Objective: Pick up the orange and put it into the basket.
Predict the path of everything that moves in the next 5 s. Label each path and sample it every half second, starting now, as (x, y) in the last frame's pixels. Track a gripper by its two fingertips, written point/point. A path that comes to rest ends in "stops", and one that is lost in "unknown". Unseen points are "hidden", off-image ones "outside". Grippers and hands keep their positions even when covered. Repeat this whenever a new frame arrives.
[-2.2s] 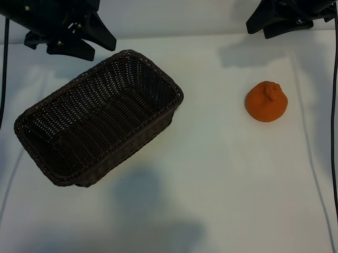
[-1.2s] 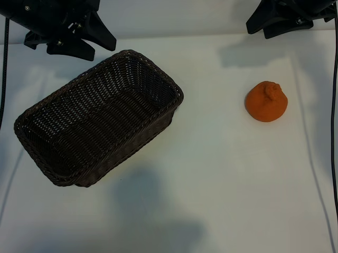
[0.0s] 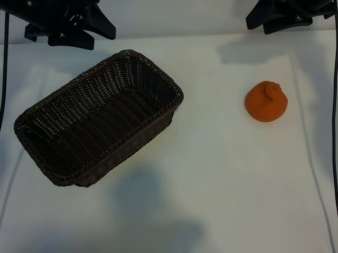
robot's left gripper: (94, 43)/(115, 33) (95, 48)/(115, 40) (63, 54)/(85, 42) (39, 57)/(61, 42) (29, 83)/(53, 68) (6, 90)/(32, 76) (2, 130)/(30, 118) (4, 144)/(32, 132) outside/(25, 132) outside/(25, 127) outside/(24, 127)

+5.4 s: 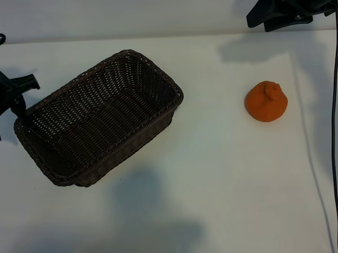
dark brown wicker basket: (99, 118) (99, 118) (99, 118) (102, 118) (109, 116) (108, 109) (101, 100) (110, 74) (112, 67) (122, 67) (145, 80)
robot's left gripper: outside/(24, 125) (4, 140)/(31, 128) (17, 154)/(43, 143) (34, 153)/(45, 147) (41, 148)/(50, 142) (33, 123)/(41, 119) (25, 101)/(33, 99) (36, 78)/(44, 76) (37, 68)/(44, 65) (44, 66)/(51, 64) (73, 74)/(80, 73)

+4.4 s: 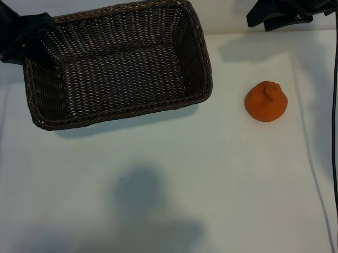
dark brown wicker basket: (117, 64) (143, 79) (152, 81) (156, 93) (161, 106) (166, 116) (167, 117) stops
robot's left gripper: (42, 66)/(49, 64) (70, 74)/(77, 72) (78, 77)/(85, 75) (95, 98)/(102, 97) (99, 108)/(105, 106) (100, 111)/(107, 110) (101, 112)/(108, 111) (98, 111)/(114, 106) (81, 87)/(99, 84) (70, 63)/(89, 59) (79, 59)/(97, 55)

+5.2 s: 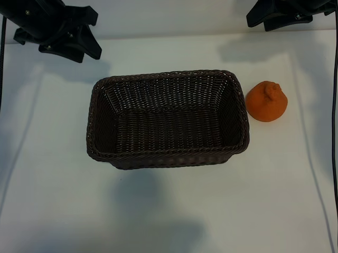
robot's left gripper: (82, 57)/(100, 54) (83, 77)/(100, 74) (79, 72)/(96, 70) (72, 70)/(90, 69) (69, 67)/(88, 66) stops
robot's right gripper: (250, 21)/(265, 25) (250, 20)/(265, 25) (250, 20)/(265, 24) (250, 21)/(265, 25) (250, 22)/(264, 25) (254, 31)/(274, 33) (268, 38)/(291, 36) (271, 55)/(294, 53) (274, 63)/(297, 60) (275, 65)/(298, 61) (271, 78)/(292, 75)

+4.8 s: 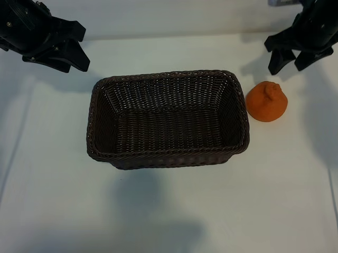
orange: (266, 101) (266, 101) (266, 101) (266, 101) (269, 94) (278, 59) (281, 46) (236, 60) (190, 82) (177, 85) (182, 107)
robot's right gripper: (274, 70)/(296, 67) (268, 88)/(290, 86) (258, 93)/(278, 93) (269, 92)/(272, 92) (272, 87)/(275, 86) (281, 54)/(285, 54) (285, 34)/(289, 34) (241, 46)/(245, 46) (186, 73)/(190, 72) (179, 71)/(183, 70) (179, 103)/(183, 102)

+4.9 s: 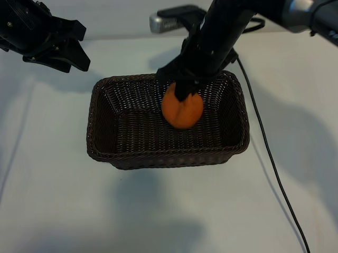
orange: (182, 105) (182, 114) (190, 121) stops
robot's right gripper: (178, 97)/(182, 96) (179, 105)/(183, 103) (172, 110)/(191, 103) (165, 66)/(186, 58) (181, 39)/(203, 32) (213, 61)/(235, 55) (270, 38)/(293, 36) (282, 28)/(302, 27) stops

